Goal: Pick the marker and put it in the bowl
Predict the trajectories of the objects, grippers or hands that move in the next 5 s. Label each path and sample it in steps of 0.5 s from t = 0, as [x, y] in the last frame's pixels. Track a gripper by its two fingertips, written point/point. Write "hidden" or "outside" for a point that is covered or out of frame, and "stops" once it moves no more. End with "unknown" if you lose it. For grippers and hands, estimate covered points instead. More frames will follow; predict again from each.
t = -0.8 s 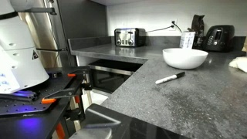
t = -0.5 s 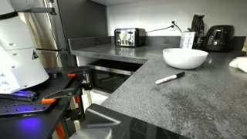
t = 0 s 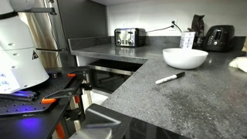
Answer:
white marker with black cap: [170, 78] [170, 78] [170, 78] [170, 78] [170, 78] [170, 78] [170, 78] [170, 78] [168, 77] [168, 74] [176, 52]
black robot gripper: outside [134, 14]/[133, 15] [156, 26]/[151, 28] [179, 47]/[176, 51] [185, 64]/[195, 74] [183, 70]/[199, 82] [177, 70]/[196, 80] [170, 67]/[187, 76] [173, 73]/[181, 77] [175, 73]/[179, 75] [183, 51]/[187, 53]

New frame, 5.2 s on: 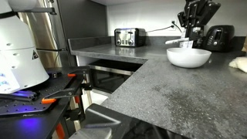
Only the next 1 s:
black robot gripper: [188, 39]/[191, 41] [185, 38]/[193, 40] [183, 38]/[194, 40]

